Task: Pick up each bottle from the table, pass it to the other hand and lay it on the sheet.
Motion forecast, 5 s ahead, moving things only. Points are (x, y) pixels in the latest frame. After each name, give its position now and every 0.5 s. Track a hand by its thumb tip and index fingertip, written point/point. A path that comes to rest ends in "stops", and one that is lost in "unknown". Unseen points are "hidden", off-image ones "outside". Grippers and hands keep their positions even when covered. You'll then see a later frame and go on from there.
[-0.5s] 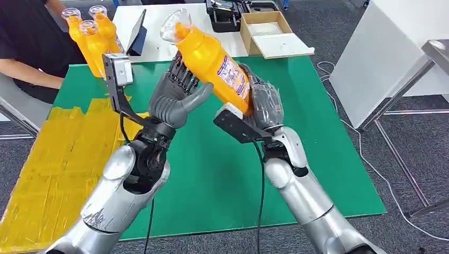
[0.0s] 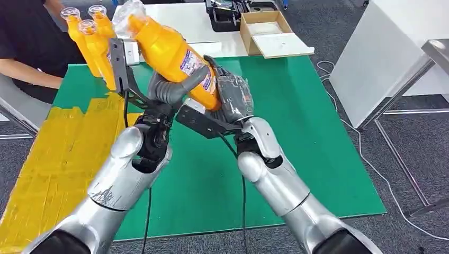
orange detergent bottle: (174, 59) (172, 59) (171, 59) (169, 60) (168, 61) (167, 62) (137, 59) (101, 56) (94, 90) (102, 132) (112, 146)
left robot hand: (206, 69)/(166, 48) (203, 67)/(163, 47) (200, 64)/(161, 46) (196, 62)/(159, 46) (195, 64)/(158, 48) (193, 67)/(157, 49) (165, 67)/(132, 50) (129, 67)/(101, 51) (110, 102)/(96, 79) (115, 140)/(110, 116) (127, 154)/(122, 129)
right robot hand: (192, 95)/(206, 57) (189, 96)/(203, 58) (187, 96)/(200, 60) (184, 96)/(197, 62) (186, 106)/(198, 71) (188, 116)/(199, 80) (205, 126)/(214, 91) (225, 136)/(233, 102) (271, 124)/(281, 85) (302, 113)/(311, 66) (303, 115)/(312, 64)
human hand: outside outside outside outside outside outside outside (32, 23)/(44, 29) (55, 43)/(63, 50) (71, 57)/(76, 63) (72, 57)/(77, 63)

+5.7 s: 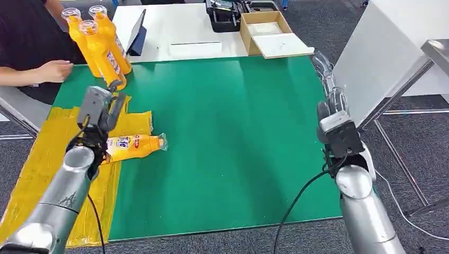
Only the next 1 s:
orange detergent bottle: (119, 149) (121, 149) (75, 140)
left robot hand: (123, 97)/(119, 82) (104, 41)/(114, 30) (132, 35)/(140, 34)
right robot hand: (322, 105)/(314, 58) (319, 53)/(321, 18) (301, 46)/(300, 25)
human hand: (69, 61)/(73, 66) (69, 121)/(62, 136) (43, 118)/(42, 138)

